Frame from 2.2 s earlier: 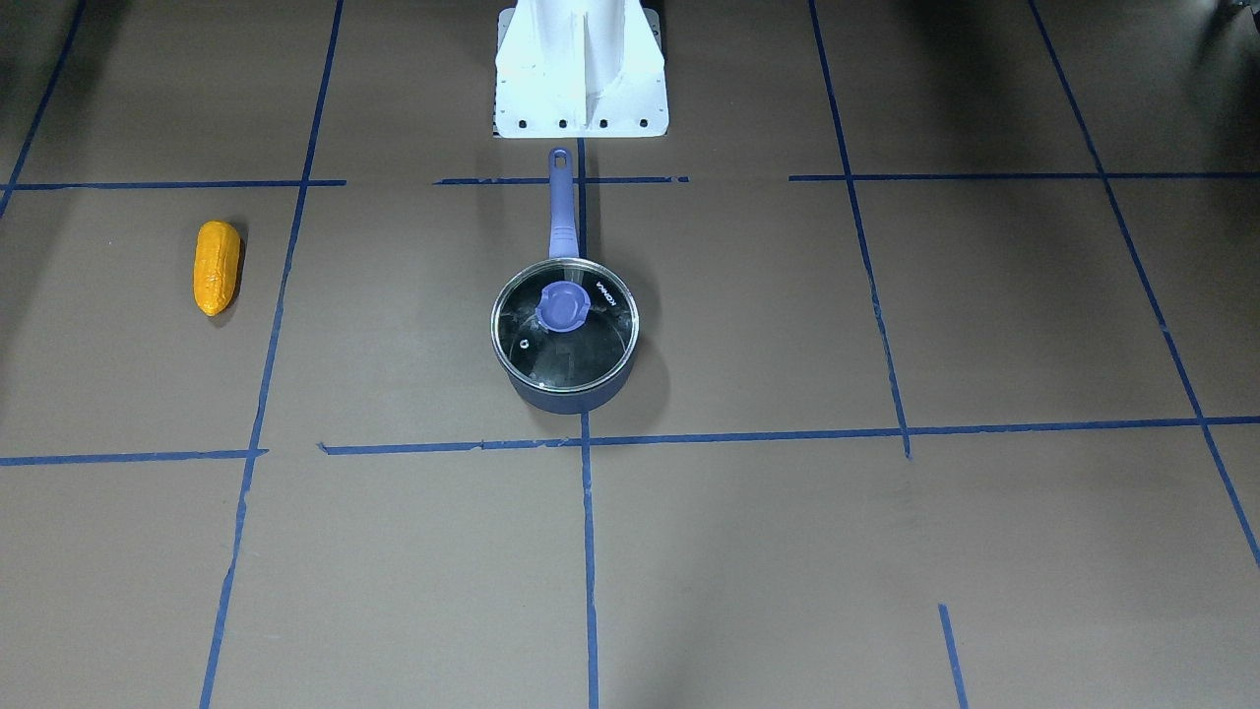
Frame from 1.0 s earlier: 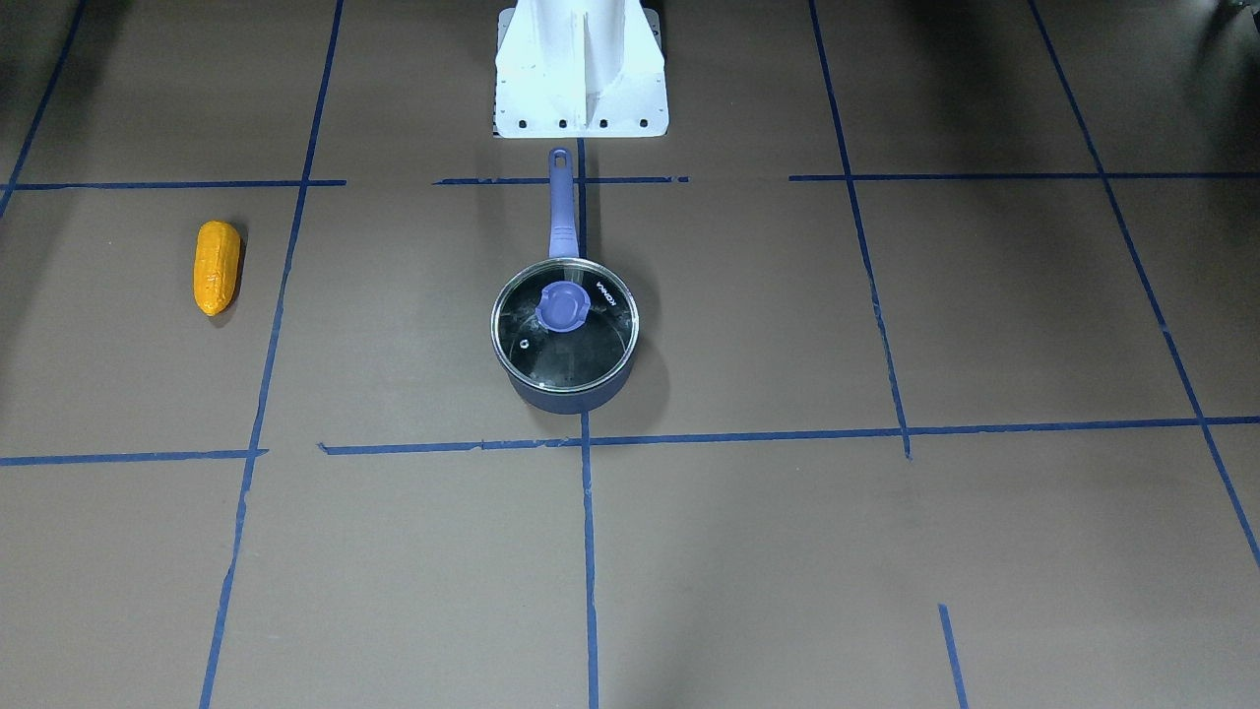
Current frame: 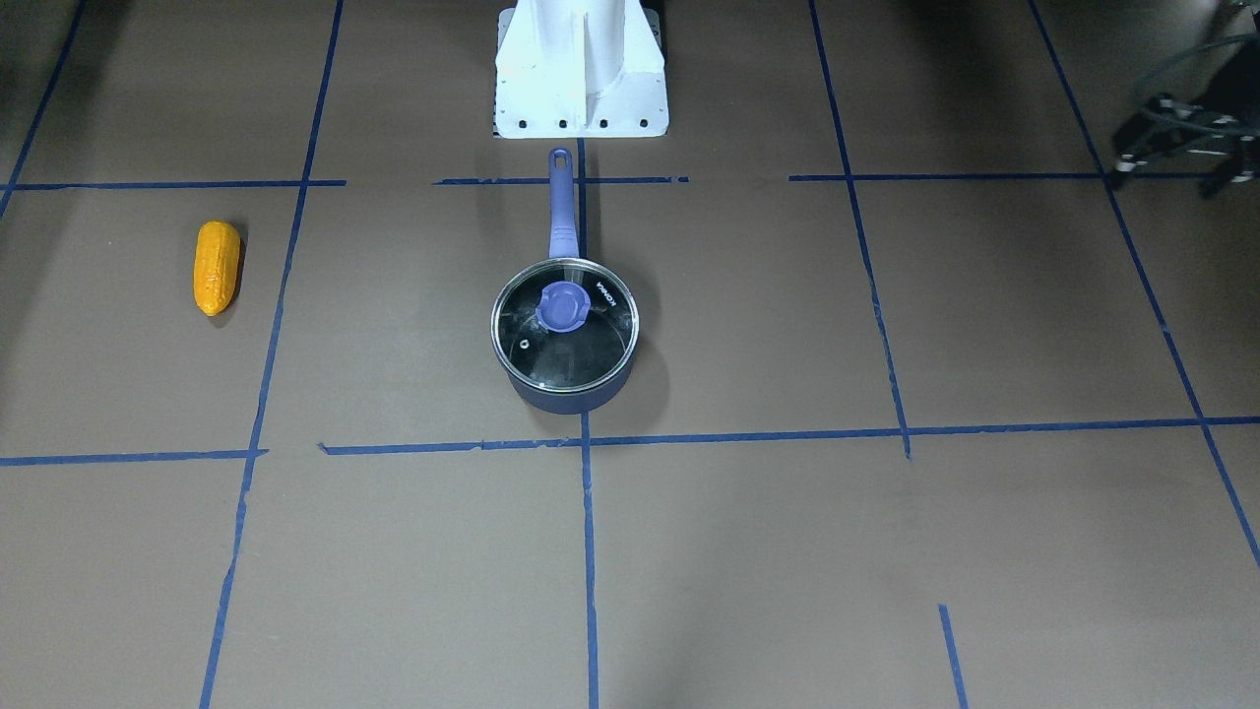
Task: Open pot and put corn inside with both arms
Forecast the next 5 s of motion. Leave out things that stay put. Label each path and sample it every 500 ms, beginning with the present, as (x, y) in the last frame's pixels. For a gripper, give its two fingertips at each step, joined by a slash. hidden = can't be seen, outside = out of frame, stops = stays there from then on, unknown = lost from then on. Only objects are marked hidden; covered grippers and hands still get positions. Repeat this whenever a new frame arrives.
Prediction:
robot's left gripper: (1148, 193)/(1064, 186) (922, 176)/(839, 174) (747, 204)/(663, 205) (643, 252)/(562, 253) (605, 280)/(525, 280) (604, 293)/(525, 293) (600, 309)/(523, 309) (600, 320)/(525, 319) (593, 321)/(523, 320) (606, 310)/(535, 307) (601, 308)/(535, 305)

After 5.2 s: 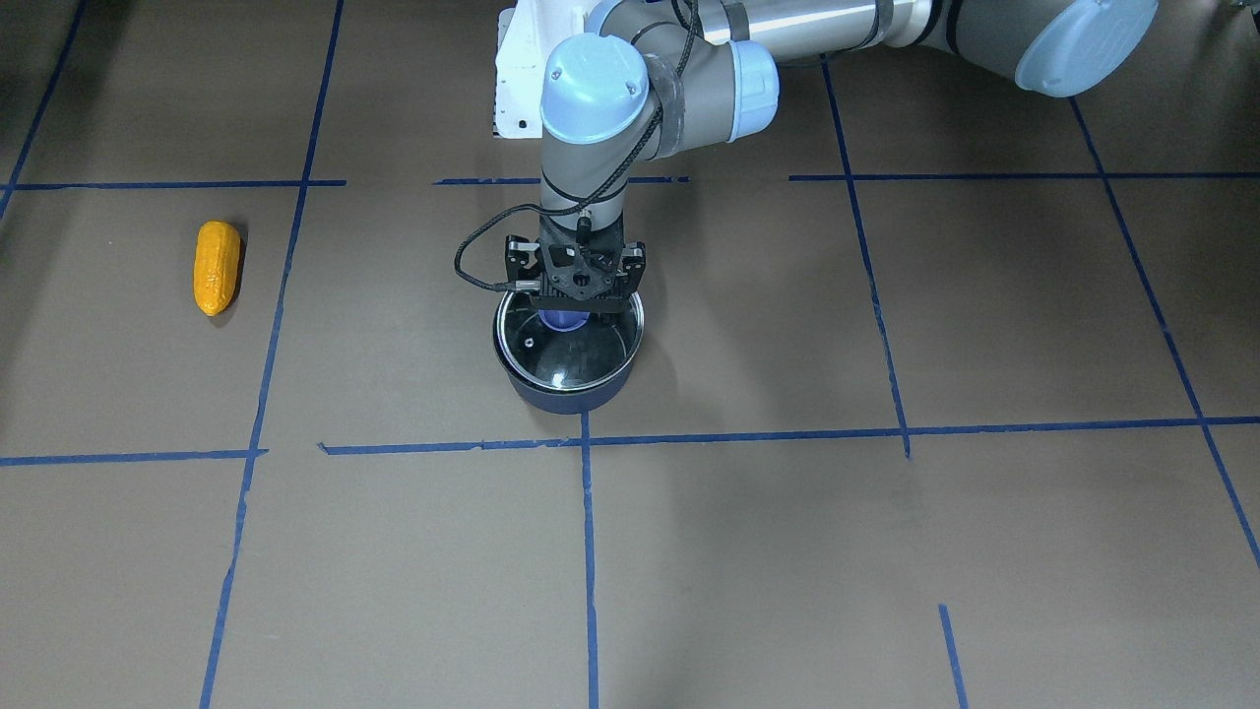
glass lid with blue knob: (569, 327) (572, 318) (591, 305) (620, 289) (681, 290) (744, 293) (763, 313) (765, 331) stops
robot's left gripper: (599, 308)/(536, 305) (587, 306)/(539, 304) (588, 271)/(541, 268) (640, 263)/(592, 261) (732, 256)/(685, 255) (777, 266)/(734, 266) (771, 296)/(730, 294) (780, 315)/(742, 313) (781, 313)/(744, 311) (784, 311)/(748, 310) (790, 308)/(753, 307)
robot's right gripper: outside outside outside outside outside outside (43, 331)/outside (141, 341)/(72, 341) (177, 337)/(108, 337) (186, 328)/(118, 328) (199, 320)/(131, 320)

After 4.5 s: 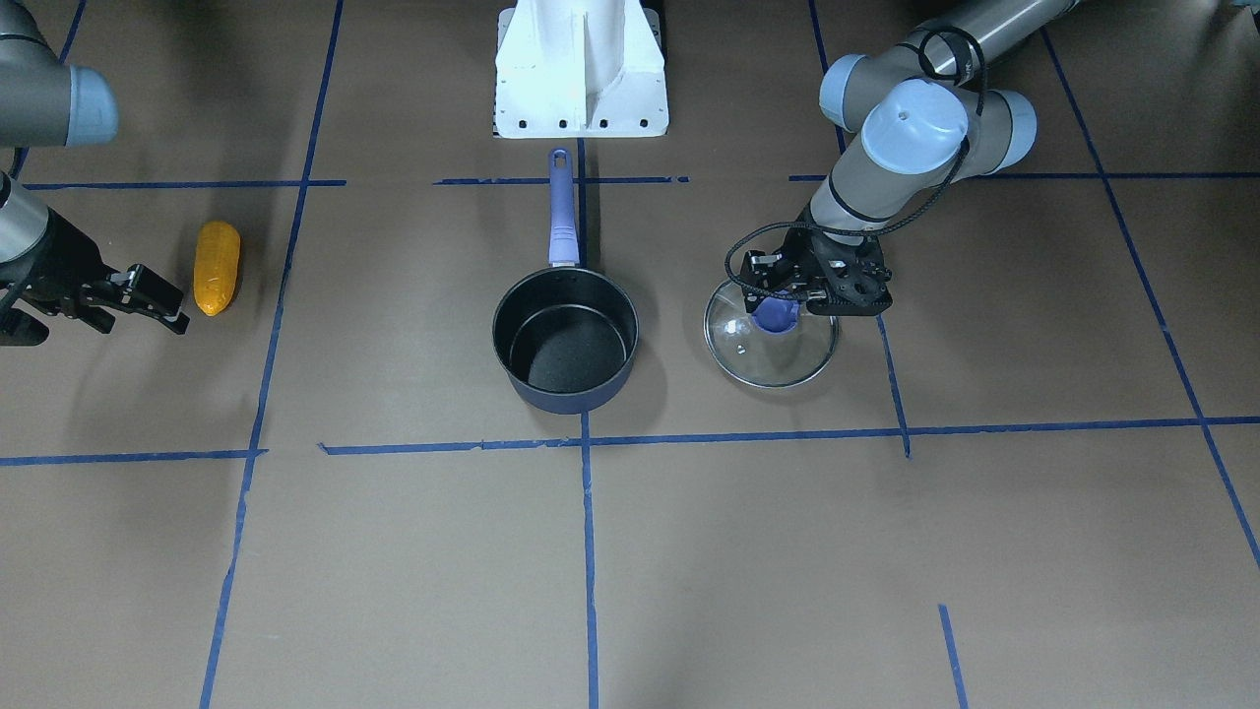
yellow corn cob: (217, 268) (217, 268) (217, 268) (217, 268) (217, 268) (215, 269) (225, 264) (242, 257) (290, 271) (373, 279) (443, 294)
robot's left gripper: (783, 311)/(747, 310) (790, 308)/(753, 308) (807, 301)/(745, 300) (801, 293)/(740, 290) (800, 285)/(738, 281) (812, 259)/(746, 258) (862, 251)/(794, 259) (982, 264)/(908, 269) (1128, 280)/(1048, 271) (1243, 297)/(1160, 281) outside/(1209, 283)
robot's right gripper: (185, 329)/(117, 329) (197, 320)/(130, 321) (215, 313)/(148, 315) (252, 288)/(186, 287) (254, 273)/(189, 270) (248, 271)/(200, 269) (237, 265)/(210, 264) (262, 254)/(234, 256) (314, 268)/(284, 271) (433, 275)/(401, 276) (529, 288)/(498, 288)

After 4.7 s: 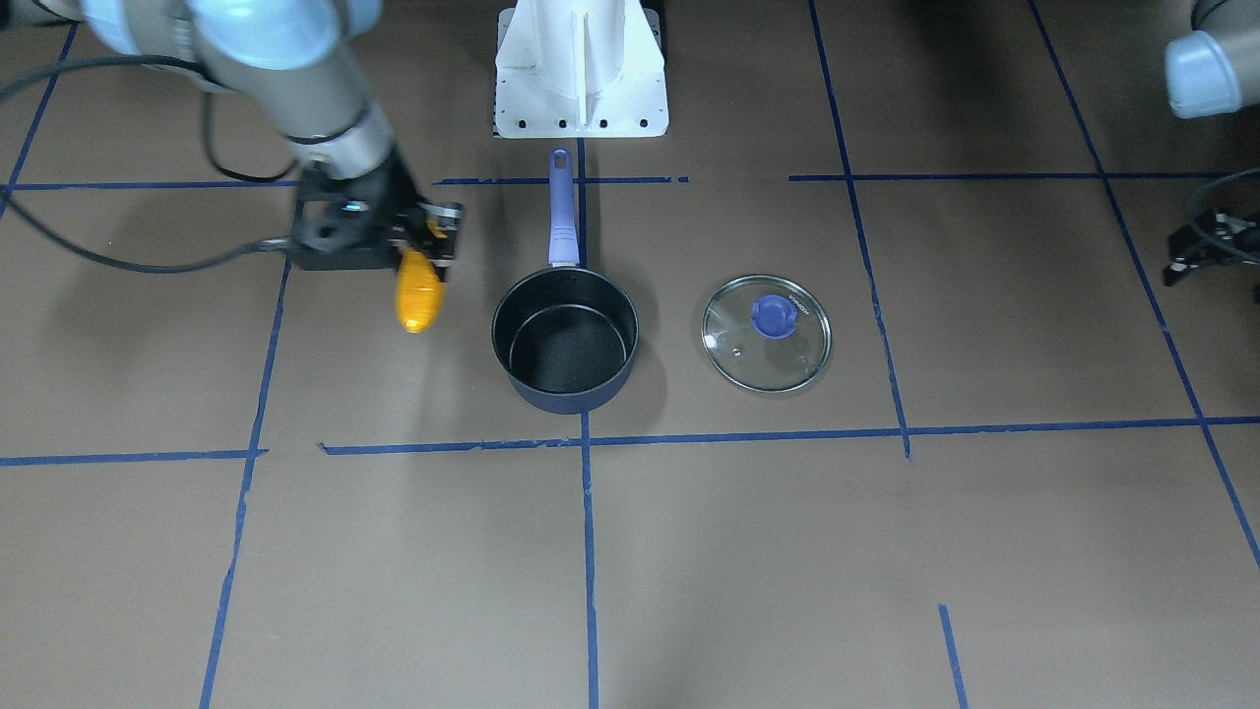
yellow corn cob: (419, 282) (464, 304) (508, 327) (544, 345) stops
robot's left gripper: outside/(1193, 283) outside/(1212, 283) outside/(1213, 281) outside/(1217, 277) outside/(1241, 273) outside/(1258, 256) outside outside stops
robot's right gripper: (490, 282)/(458, 282) (548, 295)/(516, 294) (570, 308)/(531, 307) (594, 301)/(517, 301) (544, 306)/(465, 306) (375, 323)/(290, 330) (170, 344)/(76, 356) outside outside outside outside

